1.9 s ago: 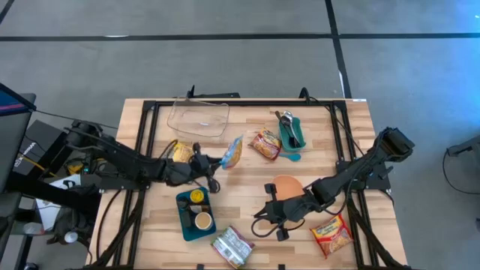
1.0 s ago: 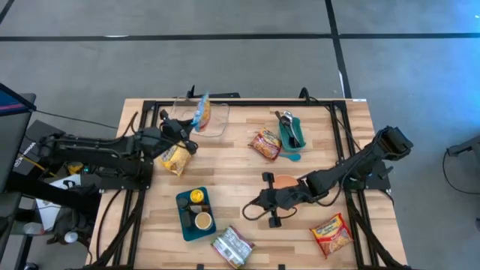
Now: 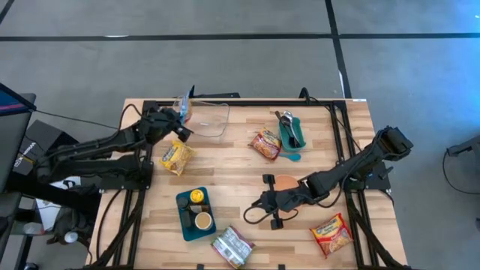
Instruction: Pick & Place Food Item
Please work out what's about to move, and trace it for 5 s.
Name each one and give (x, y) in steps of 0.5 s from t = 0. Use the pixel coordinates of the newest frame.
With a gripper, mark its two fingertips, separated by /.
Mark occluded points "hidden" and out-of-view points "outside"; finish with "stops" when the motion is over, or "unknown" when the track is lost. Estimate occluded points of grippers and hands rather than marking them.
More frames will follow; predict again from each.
robot's left gripper: (182, 113)/(183, 113) (180, 114)/(181, 114) (178, 115)/(179, 115) (177, 115)/(178, 115) (176, 116)/(177, 116) (174, 115)/(177, 116) (172, 114)/(178, 117) (168, 113)/(177, 117) stops

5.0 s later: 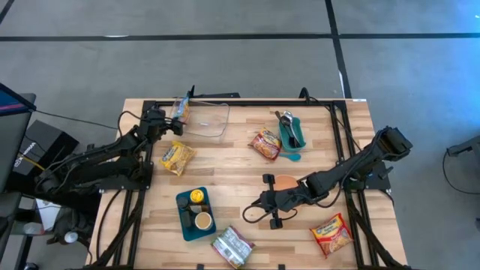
blue snack bag: (181, 110) (182, 111) (182, 111) (183, 114) (191, 118) (199, 121) stops
robot's left gripper: (165, 114)/(177, 117) (167, 115)/(178, 118) (167, 114)/(179, 118) (164, 115)/(176, 118) (171, 116)/(181, 120) (181, 122)/(188, 126) (194, 132)/(194, 140) (198, 151)/(192, 161) (205, 165)/(199, 177) (210, 175)/(204, 187) (210, 179)/(203, 191)
robot's right gripper: (252, 205)/(252, 205) (252, 205)/(252, 205) (252, 205)/(252, 205) (252, 205)/(252, 205) (252, 205)/(252, 205) (252, 205)/(252, 205) (253, 205)/(253, 205) (254, 209)/(254, 209) (263, 234)/(263, 234) (263, 237)/(263, 237) (265, 243)/(265, 243)

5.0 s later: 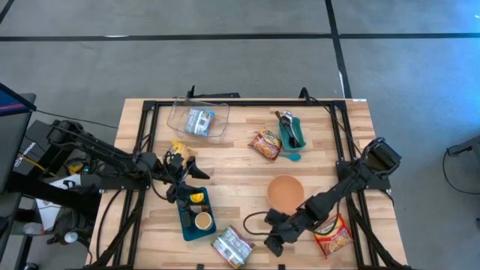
robot's right gripper: (265, 243)/(265, 243) (264, 245)/(264, 245) (263, 247)/(263, 247) (254, 252)/(254, 252) (255, 249)/(256, 248) (254, 248)/(257, 245) (252, 246)/(255, 243) (252, 248)/(255, 245) (247, 252)/(250, 249) (245, 251)/(248, 249) (243, 248)/(245, 246)

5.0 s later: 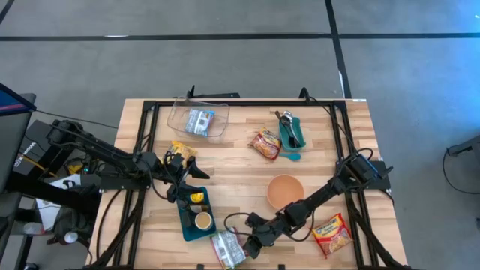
silver snack bag: (229, 249) (229, 249) (229, 249) (229, 249) (229, 249) (231, 247) (239, 237) (248, 223) (254, 218) stops
robot's right gripper: (243, 248)/(245, 246) (243, 244)/(243, 244) (231, 245)/(231, 245) (225, 249)/(225, 249) (224, 254)/(224, 254) (231, 251)/(231, 251) (238, 242)/(238, 242) (250, 227)/(250, 227) (258, 220)/(258, 220) (258, 220)/(258, 220) (265, 223)/(265, 223)

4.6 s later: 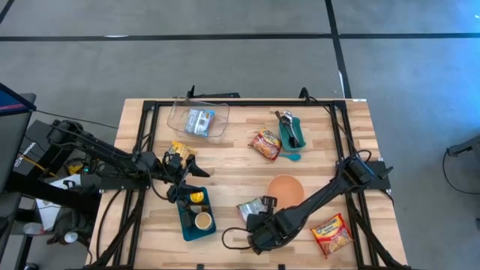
silver snack bag: (254, 218) (254, 218) (254, 218) (254, 218) (255, 218) (255, 218) (255, 218) (253, 215) (251, 211) (249, 196) (246, 183)
robot's right gripper: (258, 220)/(258, 220) (267, 226)/(267, 226) (269, 235)/(269, 232) (260, 235)/(260, 222) (260, 232)/(260, 222) (259, 228)/(259, 224) (259, 227)/(259, 226) (258, 226)/(258, 226) (257, 218)/(257, 218) (254, 204)/(254, 204) (253, 189)/(253, 189)

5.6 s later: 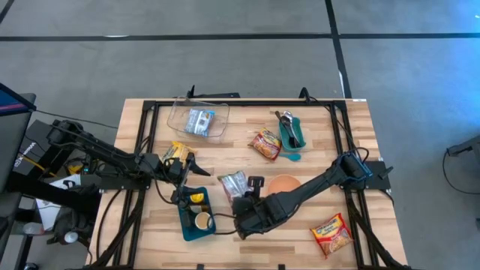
silver snack bag: (236, 188) (237, 194) (239, 198) (243, 194) (236, 186) (229, 178) (227, 177) stops
robot's left gripper: (210, 176)/(206, 192) (210, 176)/(206, 192) (210, 176)/(206, 192) (211, 174)/(206, 189) (211, 164)/(210, 169) (210, 170)/(211, 171) stops
robot's right gripper: (243, 195)/(243, 195) (242, 205)/(242, 205) (246, 205)/(246, 205) (249, 202)/(249, 202) (243, 191)/(243, 191) (237, 184)/(237, 184) (233, 181)/(233, 181) stops

